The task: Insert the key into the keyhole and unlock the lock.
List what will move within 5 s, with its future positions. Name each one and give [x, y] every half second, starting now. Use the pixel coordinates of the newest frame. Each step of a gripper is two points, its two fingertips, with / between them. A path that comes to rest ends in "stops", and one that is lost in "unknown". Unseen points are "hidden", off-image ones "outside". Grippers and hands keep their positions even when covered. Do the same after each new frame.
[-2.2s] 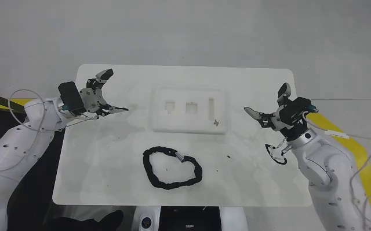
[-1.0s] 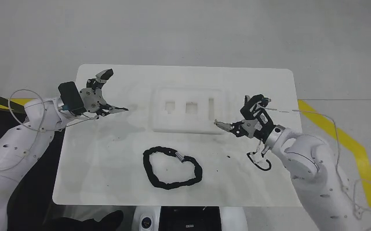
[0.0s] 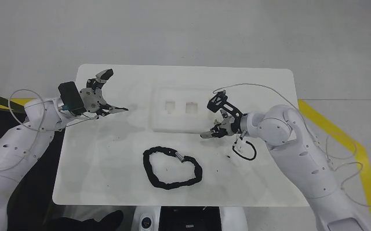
robot's right gripper: [200, 138]/[219, 116] [204, 130]/[217, 118] [212, 124]/[214, 122] [215, 121]/[216, 120] [214, 121]/[215, 120] [209, 125]/[217, 118] [214, 121]/[214, 120] [220, 118]/[220, 118] [220, 116]/[220, 116] [215, 115]/[215, 115] [222, 119]/[222, 119]

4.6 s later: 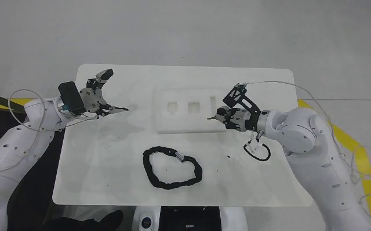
robot's left gripper: [110, 68]/[127, 111] [110, 68]/[127, 111] [140, 97]/[142, 140] [166, 137]/[151, 174] [172, 140]/[154, 175] [172, 140]/[154, 175] [181, 147]/[160, 179] [186, 141]/[165, 171] [186, 140]/[168, 168] [184, 147]/[174, 163] [183, 153]/[178, 160]
robot's right gripper: [215, 116]/[215, 116] [222, 119]/[222, 119] stops

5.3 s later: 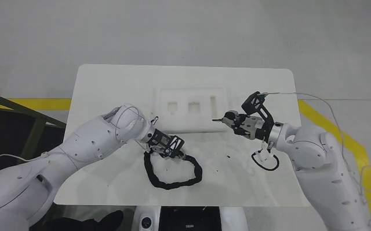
small metal key: [219, 120] [210, 126] [200, 131] [191, 132] [189, 135] [187, 138] [184, 140] [183, 139] [181, 138] stops
black chain lock: [173, 167] [170, 163] [168, 160] stops
robot's left gripper: [182, 153]/[181, 156] [180, 145]/[179, 148] [175, 134]/[175, 137] [171, 131]/[171, 134] [173, 137]/[173, 140] stops
robot's right gripper: [222, 119]/[222, 119] [220, 120]/[221, 119] [203, 130]/[203, 129] [192, 129]/[193, 129] [192, 129]/[193, 129] [189, 139]/[189, 139] [187, 136]/[188, 136] [183, 138]/[183, 138] stops

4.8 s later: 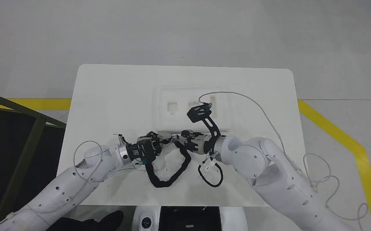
robot's right gripper: [178, 139]/[179, 139] [179, 137]/[179, 137] [179, 135]/[179, 135] [179, 131]/[179, 131] [178, 131]/[178, 131] [177, 132]/[177, 132] [176, 132]/[177, 132] [174, 133]/[174, 133] [167, 135]/[177, 132] [168, 137]/[186, 130] [179, 133]/[180, 133]

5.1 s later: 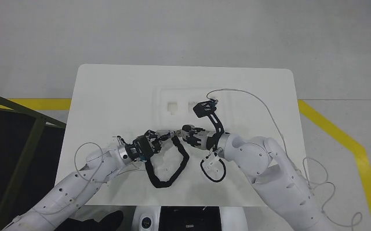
small metal key: [176, 133] [175, 134] [176, 135] [177, 134] [179, 135] [182, 136] [183, 138] [182, 137] [181, 136] [180, 134] [176, 132]
robot's left gripper: [170, 131]/[171, 134] [170, 131]/[171, 134] [171, 131]/[172, 134] [172, 132]/[173, 135] [173, 133]/[173, 137] [177, 135]/[177, 138] [178, 136]/[177, 140] [177, 137]/[176, 140] [176, 135]/[176, 138] stops
robot's right gripper: [179, 133]/[179, 133] [177, 133]/[177, 133] [172, 144]/[191, 123] [189, 165]/[193, 128] [193, 169]/[193, 130] [195, 164]/[198, 121] [186, 153]/[187, 126] [180, 146]/[181, 133] [178, 140]/[178, 138] stops

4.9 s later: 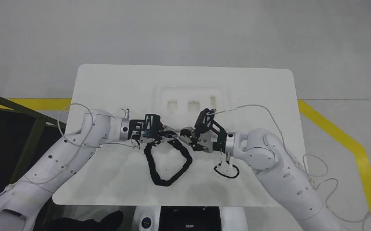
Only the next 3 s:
small metal key: [179, 134] [163, 126] [147, 118] [150, 122] stops
black chain lock: [168, 158] [162, 155] [157, 152] stops
robot's left gripper: [176, 132]/[176, 136] [162, 128]/[163, 131] [139, 118]/[140, 121] [137, 112]/[143, 129] [130, 92]/[144, 127] [106, 62]/[132, 98] [100, 45]/[128, 83]
robot's right gripper: [178, 137]/[178, 137] [179, 150]/[189, 124] [194, 149]/[208, 120] [197, 148]/[211, 119] [212, 131]/[230, 100] [231, 114]/[257, 84] [245, 94]/[277, 66]

